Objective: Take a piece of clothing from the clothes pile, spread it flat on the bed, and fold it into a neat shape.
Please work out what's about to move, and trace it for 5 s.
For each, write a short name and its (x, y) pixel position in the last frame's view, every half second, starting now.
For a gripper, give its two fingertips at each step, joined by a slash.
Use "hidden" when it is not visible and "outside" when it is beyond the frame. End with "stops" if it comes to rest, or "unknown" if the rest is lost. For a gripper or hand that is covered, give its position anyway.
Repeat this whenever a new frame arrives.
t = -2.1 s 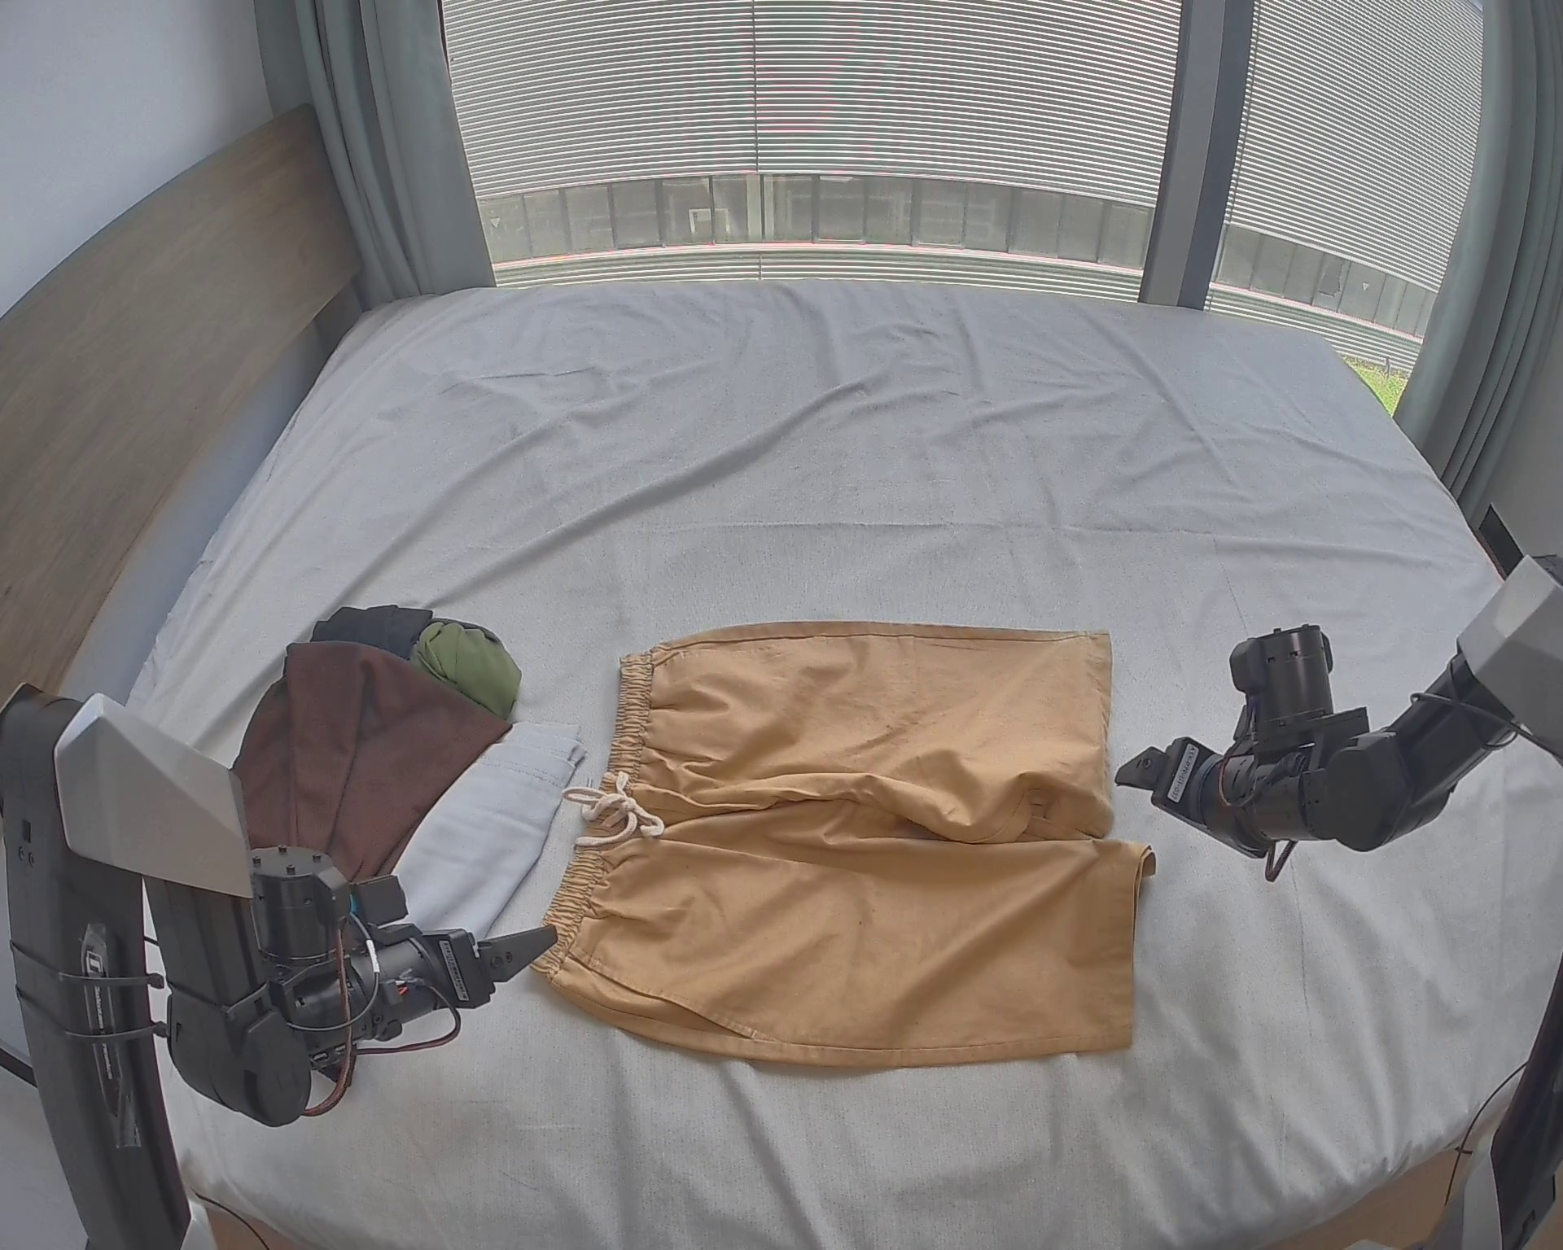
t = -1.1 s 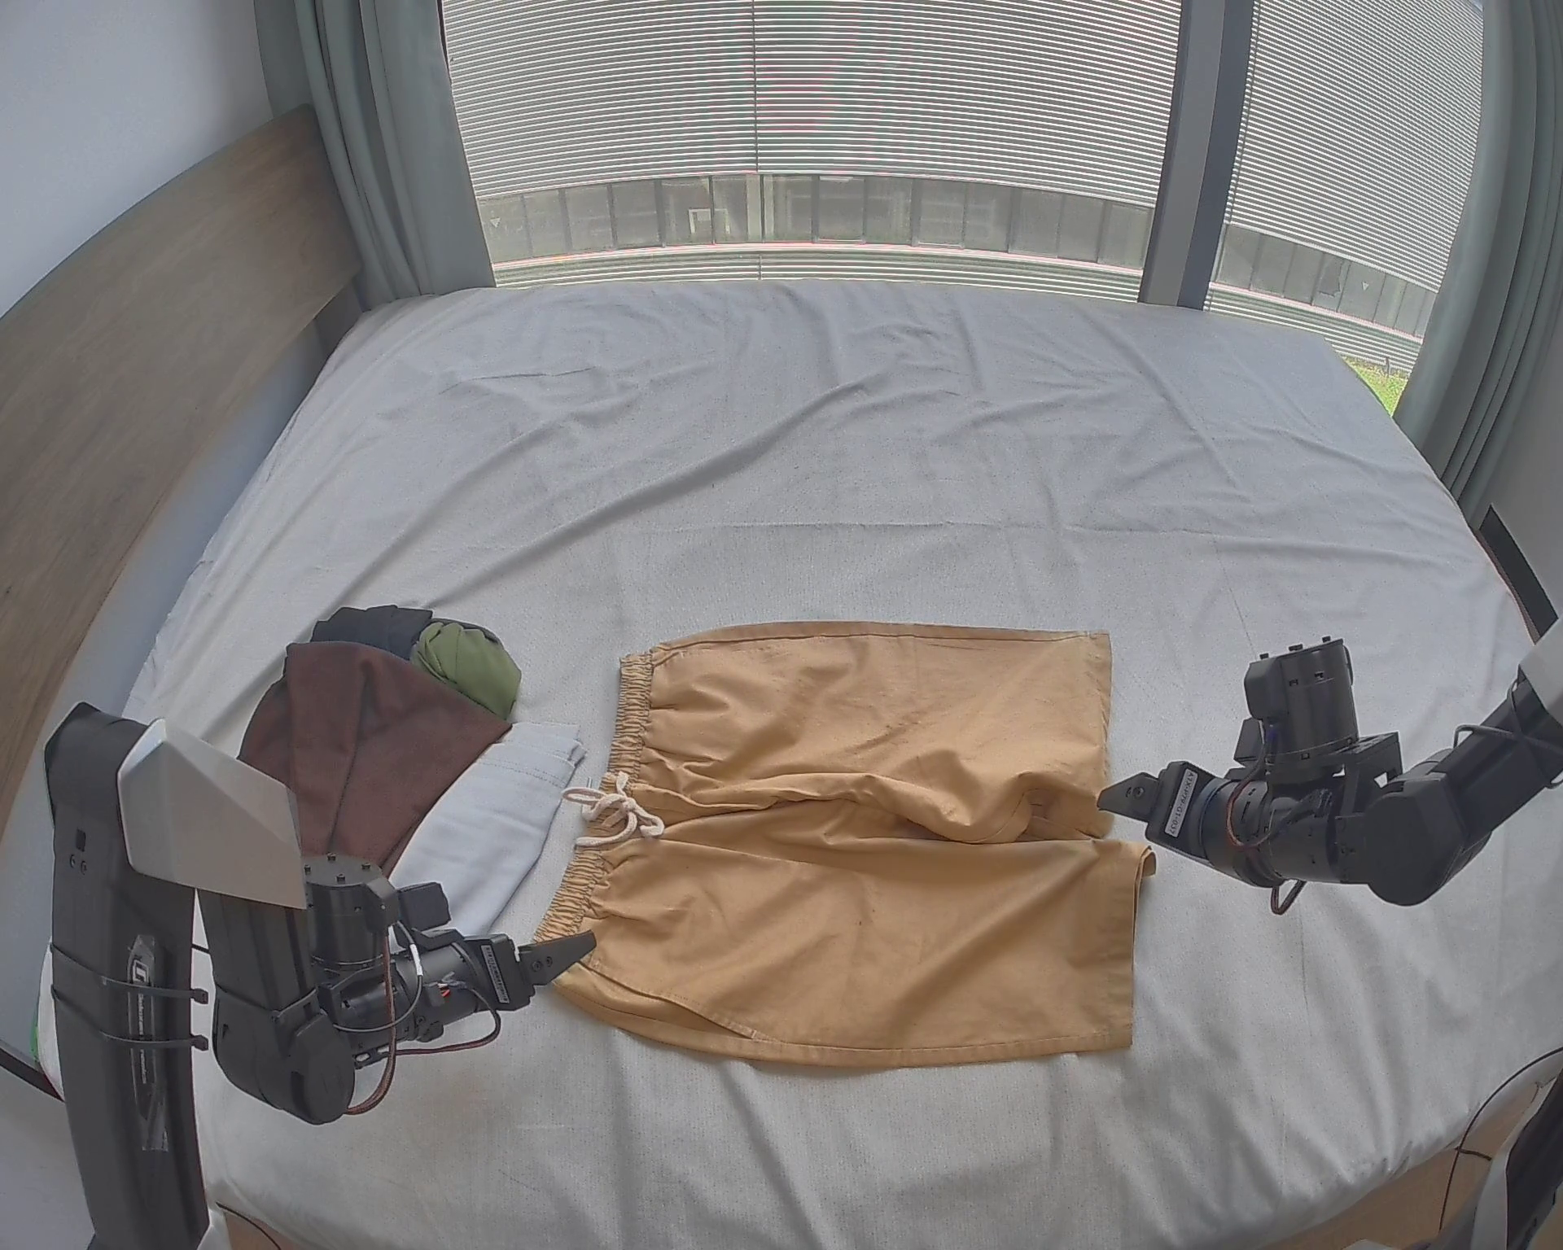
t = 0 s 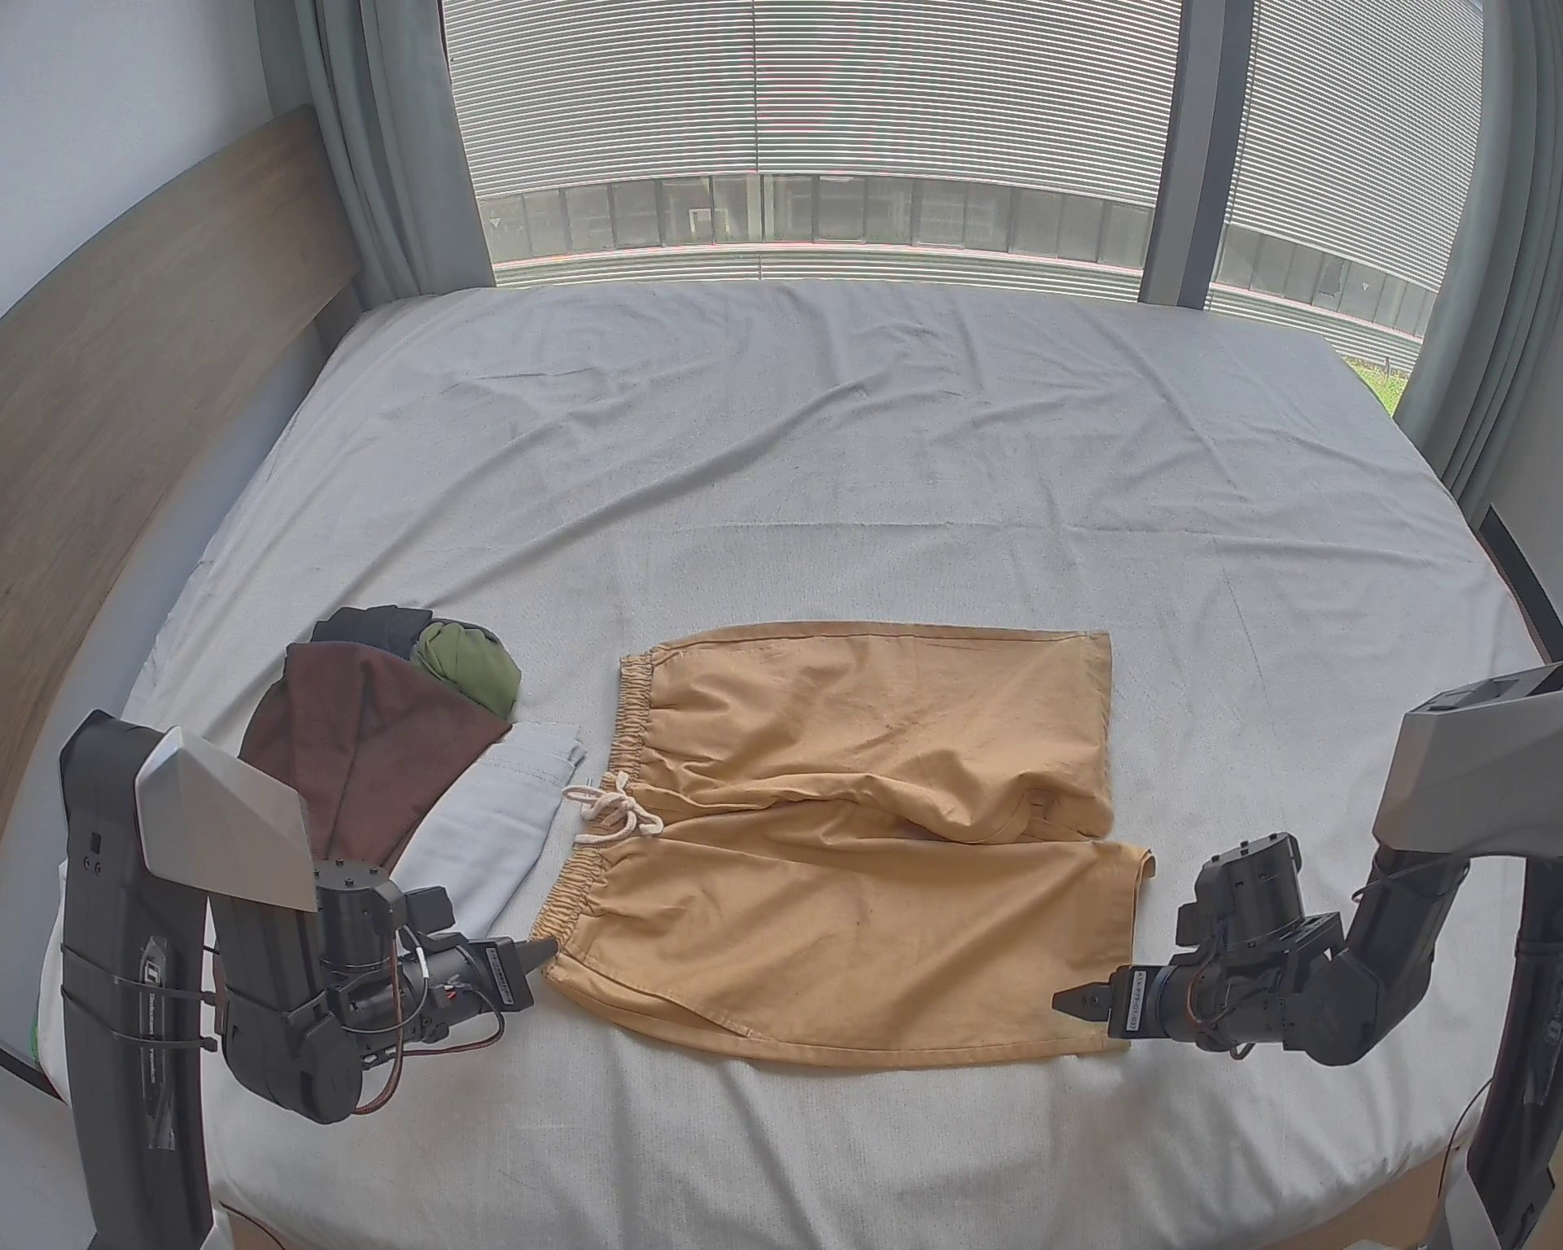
tan drawstring shorts: (864, 845) (864, 846) (860, 857) (849, 879) (845, 892) stops
robot's left gripper: (545, 941)/(551, 941) (544, 940)/(550, 940) (531, 949)/(537, 949) (511, 993)/(517, 993) (514, 1012)/(520, 1012) (501, 1010)/(507, 1010) (511, 1009)/(517, 1010) (473, 993)/(554, 999) (468, 974)/(549, 980) stops
robot's right gripper: (1061, 990)/(1154, 992) (1054, 1008)/(1128, 1011) (1101, 1017)/(1107, 1018) (1121, 1060)/(1127, 1060) (1119, 1087)/(1125, 1087) (1119, 1089)/(1125, 1089) (1120, 1086)/(1127, 1086) (1082, 975)/(1172, 989) (1089, 813)/(1170, 843) (1063, 813)/(1143, 834) (1076, 813)/(1115, 823)

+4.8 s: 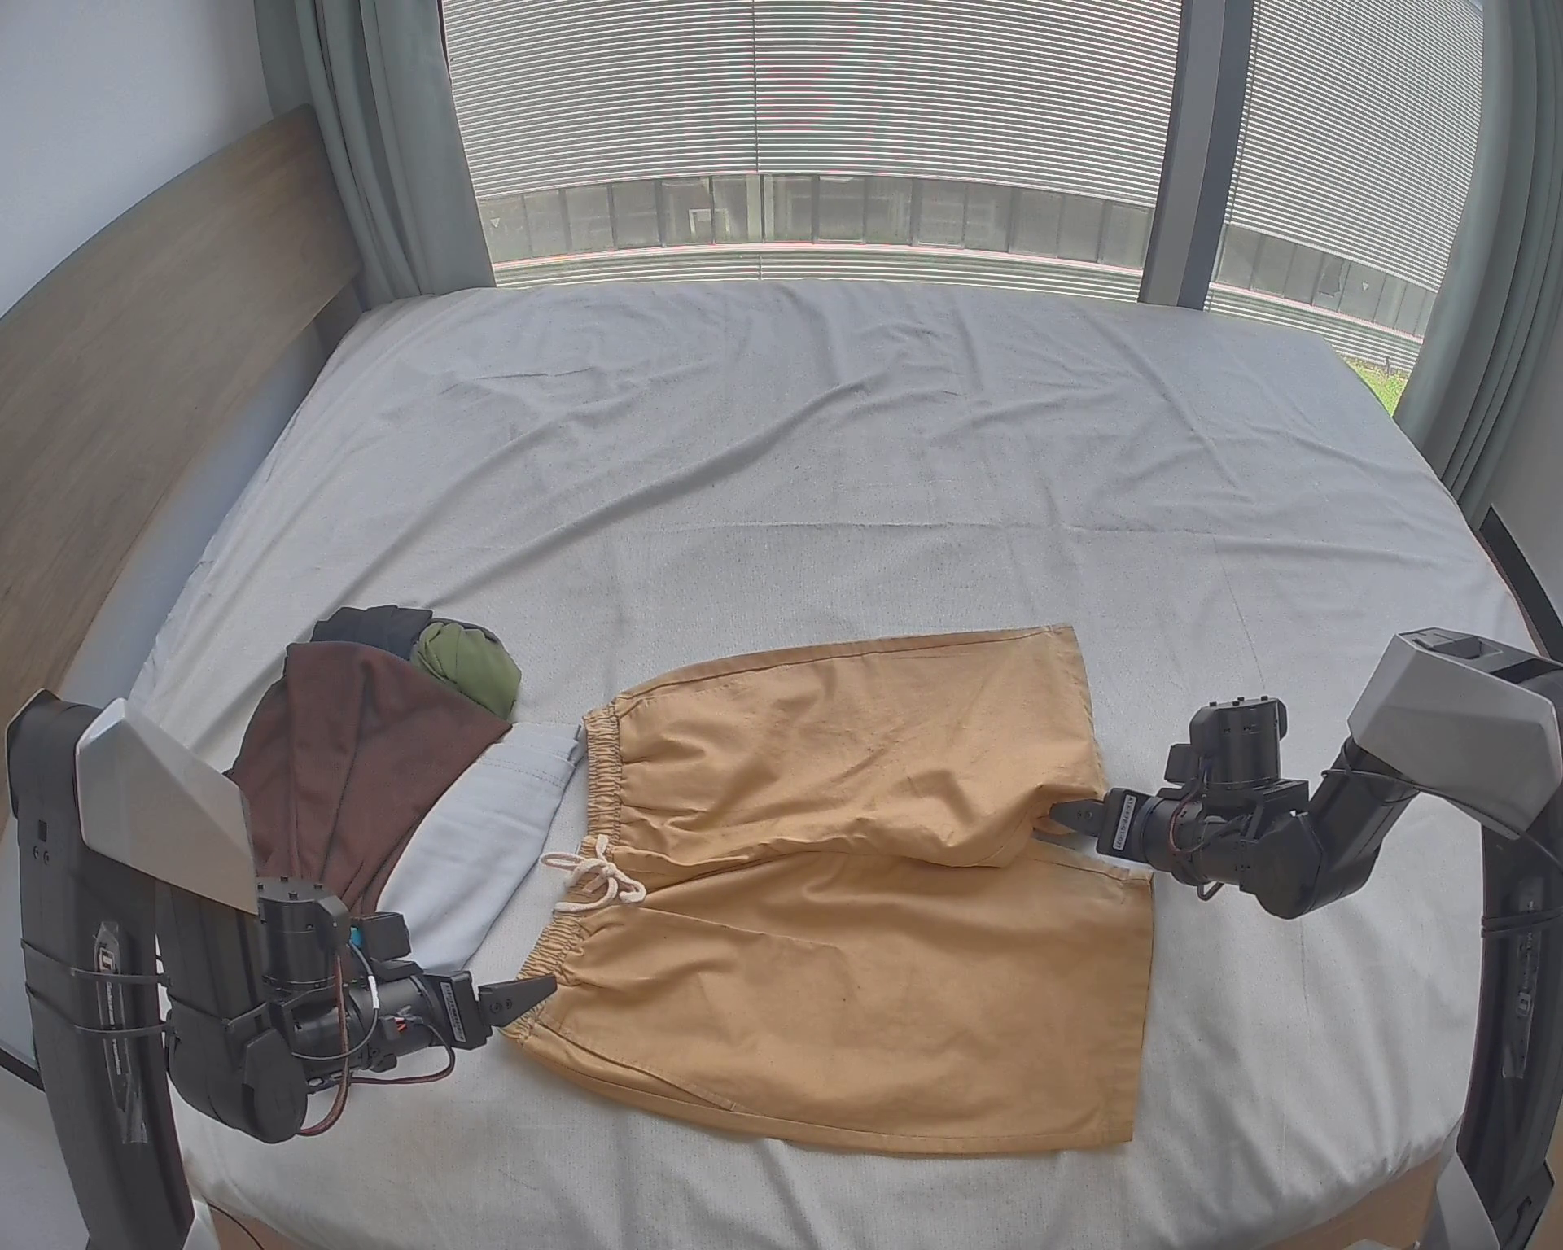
robot's left gripper: (469, 974)/(550, 980) (469, 974)/(550, 980) (463, 971)/(544, 976) (462, 972)/(542, 977) (460, 973)/(540, 978) (467, 999)/(546, 1004) (489, 1004)/(544, 1006) (515, 999)/(520, 999) stops
robot's right gripper: (1057, 806)/(1136, 826) (1093, 817)/(1098, 818) (1116, 815)/(1121, 816) (1115, 824)/(1132, 827) (1114, 788)/(1194, 807) (1081, 850)/(1165, 856) (1087, 888)/(1171, 891) (1079, 971)/(1163, 967) (1068, 1065)/(1153, 1053) (1054, 1106)/(1139, 1090) (1031, 1124)/(1115, 1108)

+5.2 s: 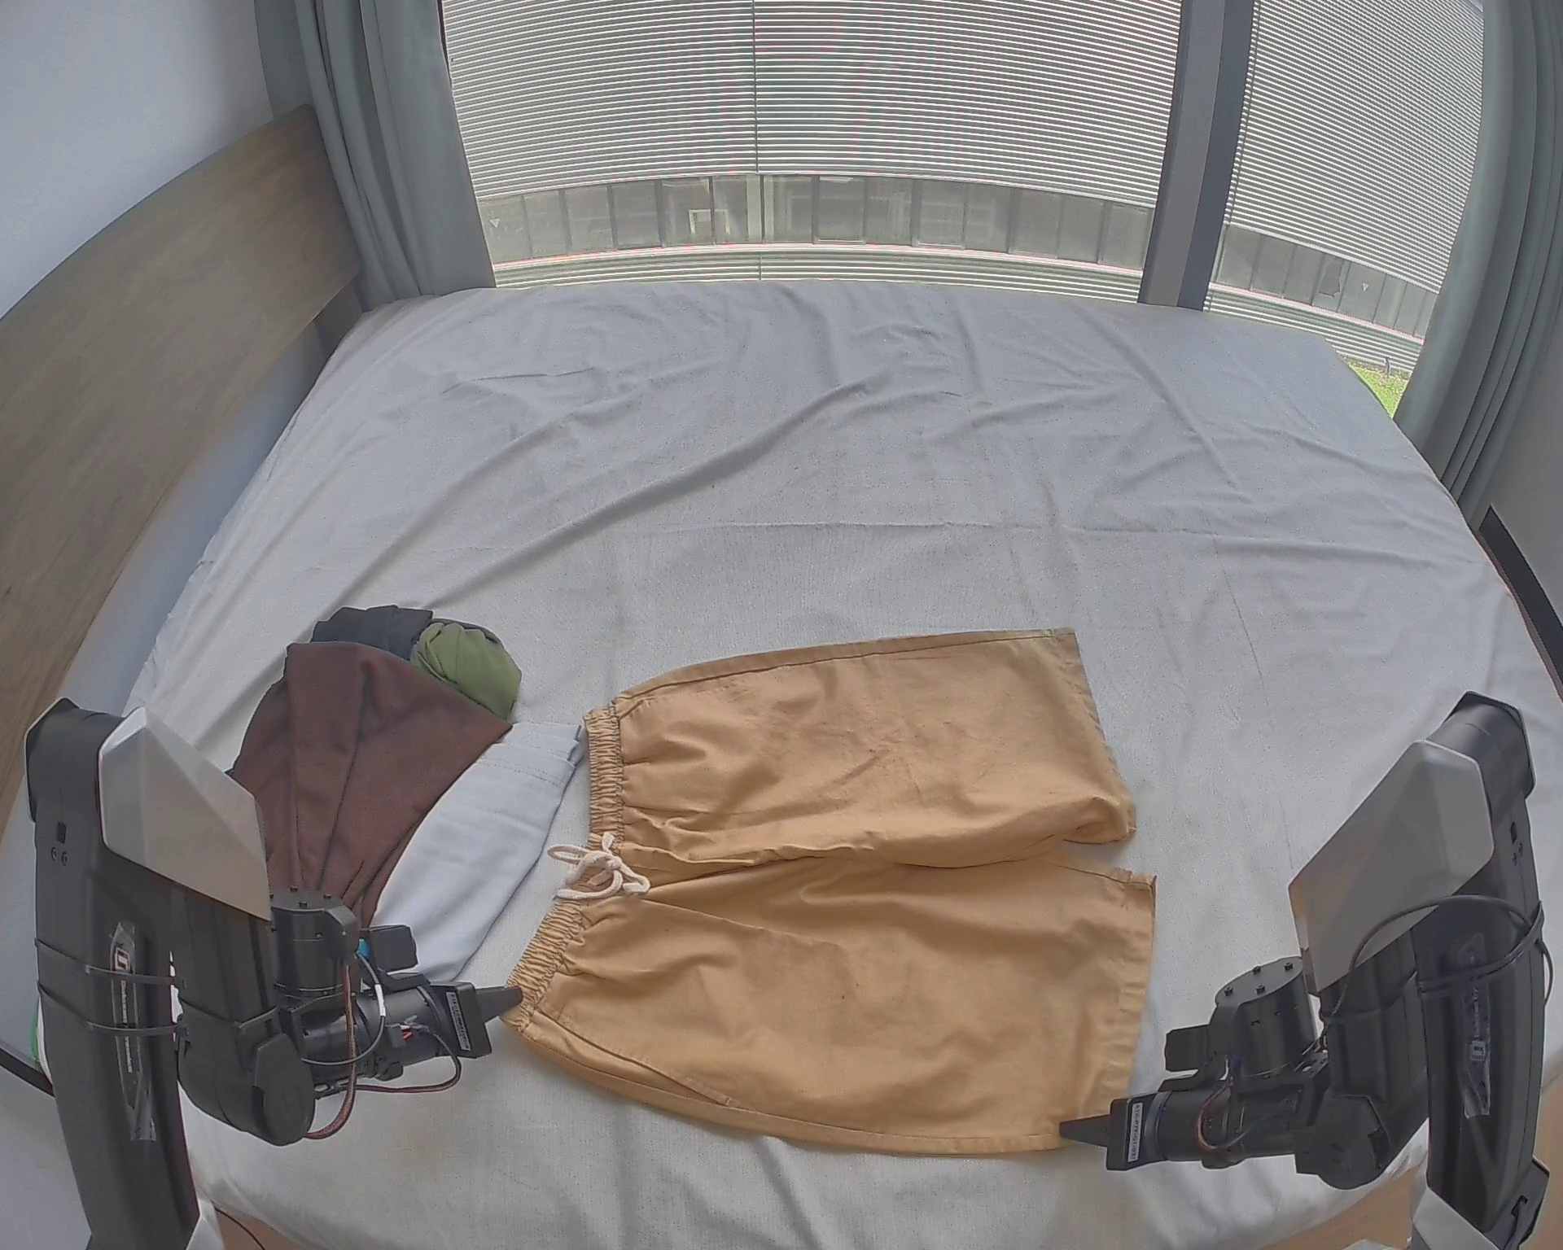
tan drawstring shorts: (852, 899) (851, 884) (850, 870) (850, 843) (850, 814) (853, 791) (857, 769) (882, 757) (879, 752) (877, 749) (866, 758)
robot's left gripper: (510, 990)/(515, 990) (510, 989)/(515, 990) (500, 965)/(505, 965) (512, 881)/(517, 880) (520, 821)/(525, 820) (513, 800)/(517, 799) (518, 788)/(523, 786) (536, 754)/(541, 752) (548, 720)/(552, 718) (562, 709)/(567, 707) (530, 710)/(595, 677)
robot's right gripper: (1061, 1121)/(1095, 1114) (1092, 1098)/(1098, 1097) (1104, 1057)/(1110, 1056) (1128, 978)/(1134, 978) (1147, 890)/(1152, 891) (1151, 821)/(1157, 822) (1175, 686)/(1180, 688) (1170, 631)/(1176, 633) (1136, 609)/(1141, 612) (1109, 605)/(1115, 608) (1067, 578)/(1129, 609)

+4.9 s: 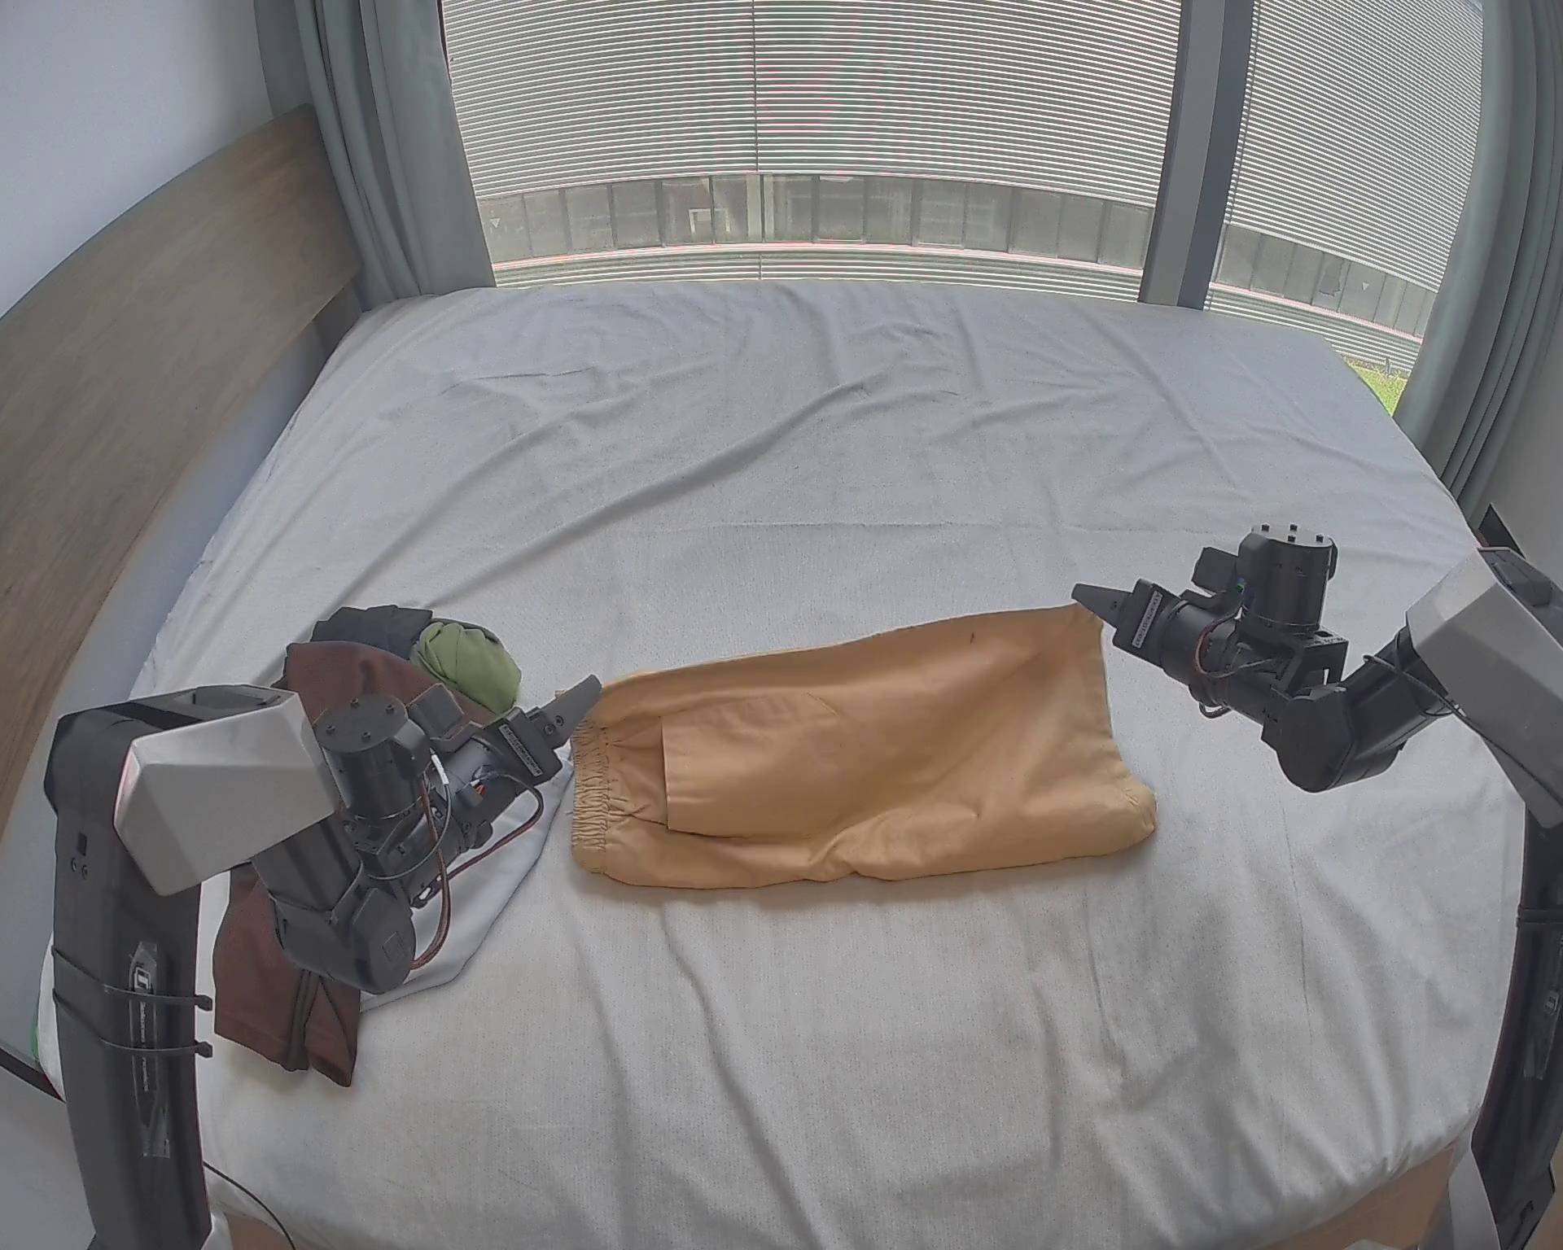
tan drawstring shorts: (867, 757) (860, 762) (860, 762) (860, 762) (860, 762) (862, 764) (870, 772) (887, 792) (931, 851) (943, 874) (943, 877)
robot's left gripper: (536, 711)/(593, 682) (507, 708)/(573, 668) (500, 779)/(580, 767) (496, 788)/(577, 778) (495, 787)/(576, 777) (496, 789)/(576, 779) (496, 790)/(576, 780) (497, 794)/(576, 783) (500, 801)/(579, 791) (512, 818)/(593, 809) (572, 868)/(654, 860)
robot's right gripper: (1077, 584)/(1125, 608) (1076, 604)/(1146, 639) (1023, 717)/(1103, 752) (991, 822)/(1073, 853) (965, 820)/(1042, 858) (957, 773)/(1029, 816) (980, 793)/(1011, 812) (1022, 836)/(1028, 838) (1080, 922)/(1086, 923) (1067, 962)/(1119, 963) (977, 1052)/(1072, 1032)

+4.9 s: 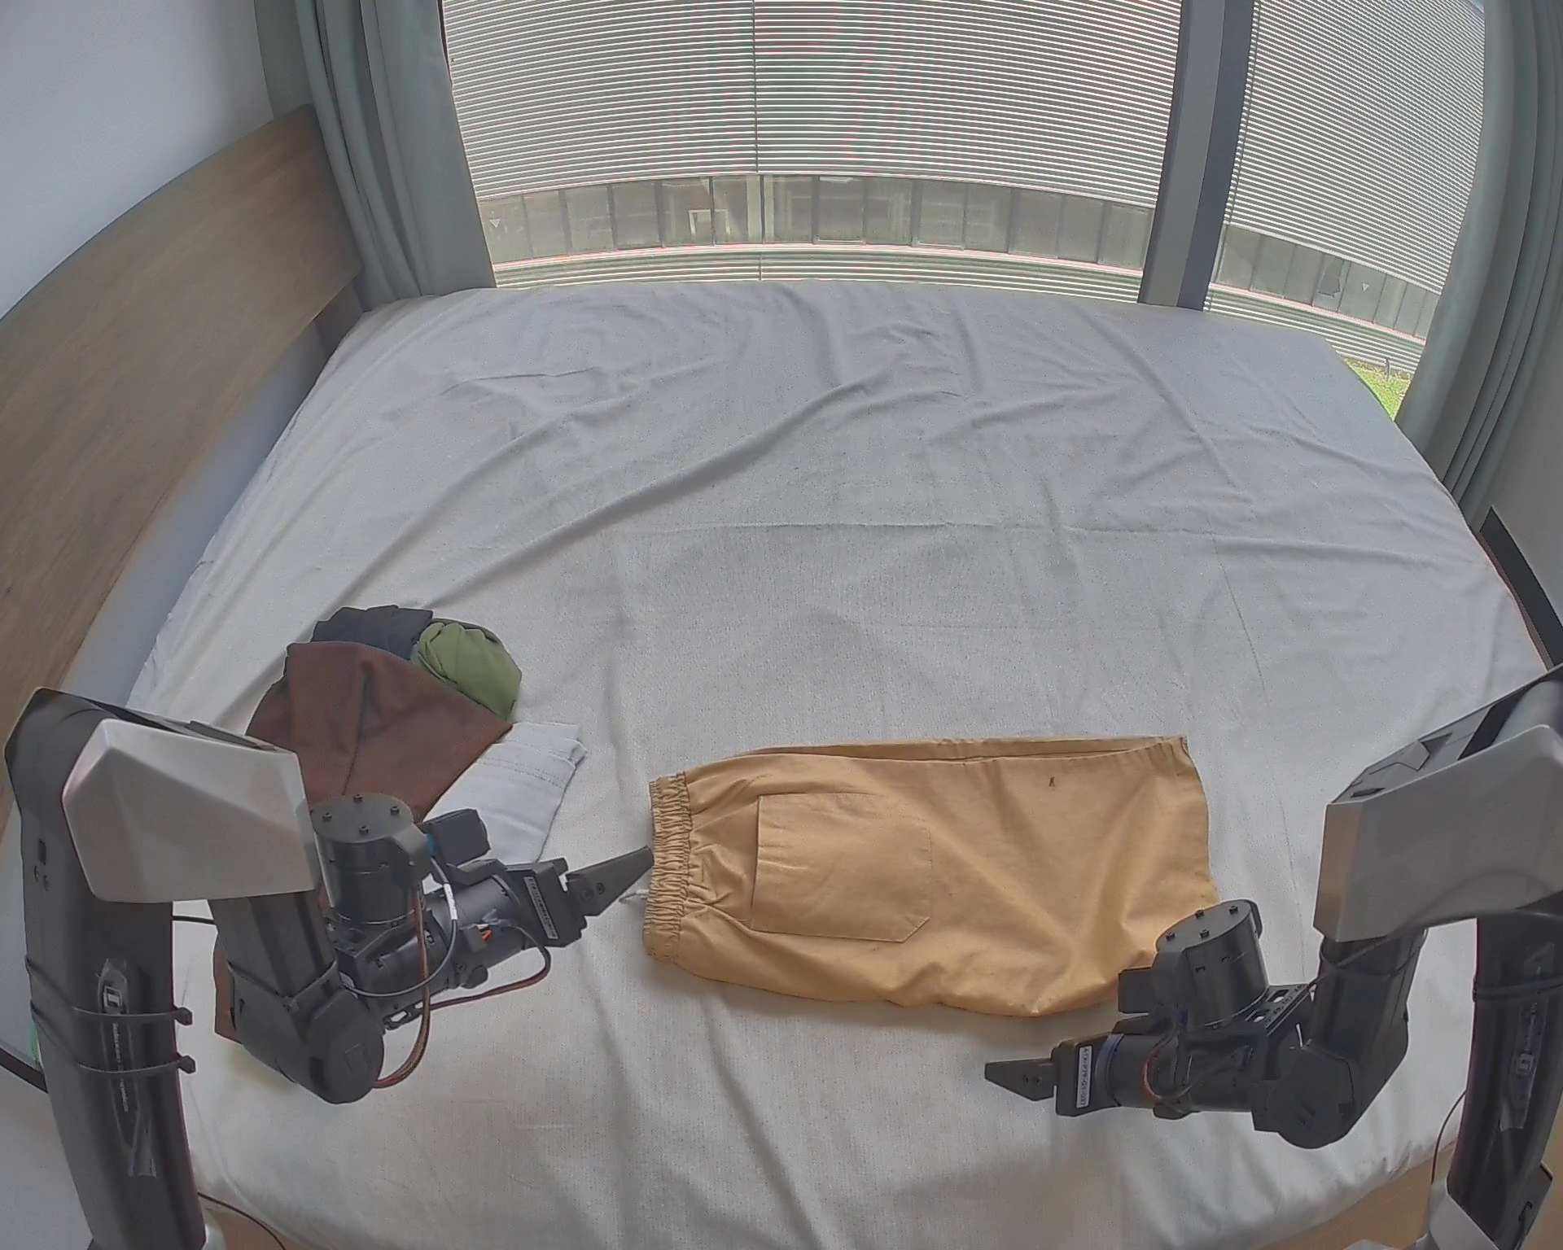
tan drawstring shorts: (943, 877) (943, 877) (943, 877) (943, 877) (943, 877) (889, 880) (832, 886) (832, 887) (872, 884) (912, 881) (952, 881)
robot's left gripper: (562, 859)/(644, 852) (620, 884)/(697, 865) (632, 922)/(712, 902) (676, 901)/(752, 872) (705, 880)/(727, 870) (630, 874)/(639, 870) (552, 883)/(562, 879) (567, 858)/(577, 854) (708, 823)/(719, 822) (813, 808)/(826, 807) (924, 812)/(937, 811)
robot's right gripper: (994, 1060)/(1089, 1043) (936, 987)/(1026, 963) (925, 954)/(1013, 933) (927, 953)/(1016, 933) (928, 954)/(1016, 934) (924, 954)/(1012, 933) (921, 950)/(1010, 929) (923, 943)/(1011, 926) (956, 878)/(1040, 871) (1009, 810)/(1087, 813) (1042, 763)/(1117, 771)

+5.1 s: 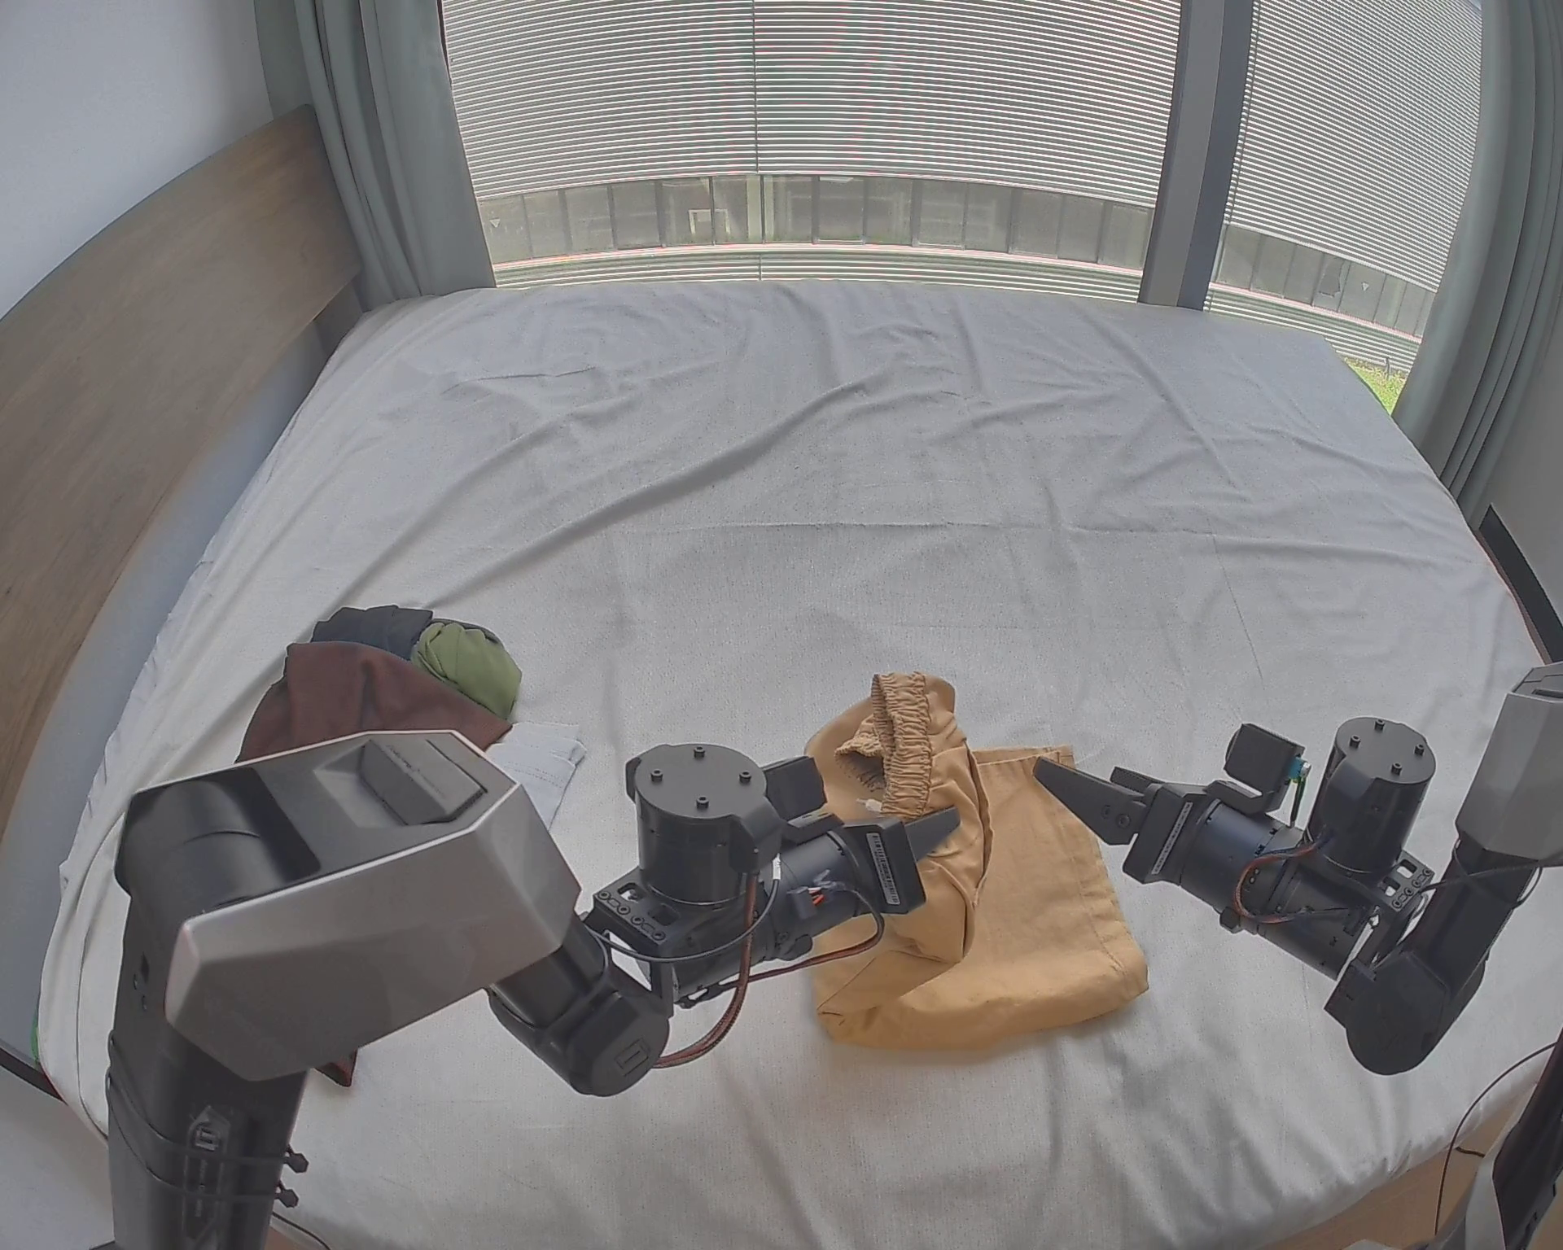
robot's left gripper: (937, 812)/(950, 811) (968, 836)/(981, 835) (987, 846)/(1000, 846) (960, 849)/(1063, 845) (836, 853)/(937, 847) (626, 823)/(716, 811) (526, 818)/(620, 826) (526, 828)/(619, 836) stops
robot's right gripper: (1044, 758)/(1119, 767) (1052, 743)/(1126, 754) (1050, 746)/(1124, 756) (1050, 747)/(1125, 757) (1026, 791)/(1103, 796) (1000, 864)/(1085, 865) (1070, 925)/(1152, 934) (1074, 954)/(1155, 966) (1044, 955)/(1124, 968) (1015, 943)/(1094, 960) (1041, 945)/(1060, 949)

